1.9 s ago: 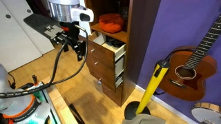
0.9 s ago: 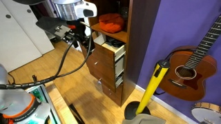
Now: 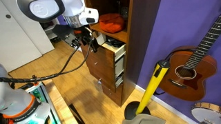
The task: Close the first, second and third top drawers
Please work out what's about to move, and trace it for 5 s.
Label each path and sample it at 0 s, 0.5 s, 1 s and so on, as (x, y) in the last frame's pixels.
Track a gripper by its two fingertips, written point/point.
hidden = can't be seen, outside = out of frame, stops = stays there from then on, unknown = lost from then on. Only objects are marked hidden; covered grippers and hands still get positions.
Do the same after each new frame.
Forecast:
shallow wooden drawer with metal knob: (105, 49) (106, 48) (107, 46) (108, 44) (109, 42) stops
deep wooden drawer with metal knob: (104, 64) (104, 64) (104, 64) (104, 64) (104, 64) (104, 64) (104, 64) (104, 64) (106, 63) (107, 61) (109, 59)
gripper: (96, 52)/(86, 46) (101, 49)/(92, 43) (105, 46)/(97, 40) (108, 43)/(100, 37) (105, 45)/(97, 39) (93, 55)/(85, 47) (94, 66)/(85, 59) (98, 68)/(91, 61) (102, 67)/(95, 61) (107, 64)/(101, 58) (111, 61)/(105, 55)

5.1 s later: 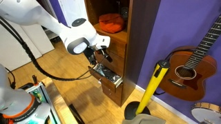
shallow wooden drawer with metal knob: (106, 77) (106, 77) (106, 77) (106, 77) (106, 77) (106, 77) (106, 76) (107, 75) (109, 74) stops
gripper: (111, 61)/(105, 55) (109, 63)/(104, 56) (99, 74)/(94, 66) (97, 81)/(92, 72) (97, 82)/(92, 73) (98, 88)/(95, 79) (103, 88)/(101, 78) (106, 87)/(104, 78) (111, 84)/(109, 75) (111, 83)/(109, 74) (107, 86)/(105, 77)

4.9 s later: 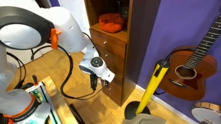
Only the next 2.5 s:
gripper: (108, 85)/(106, 77) (103, 88)/(100, 79) (100, 90)/(94, 82) (97, 80)/(89, 72) (89, 64)/(82, 56) (89, 55)/(81, 47)

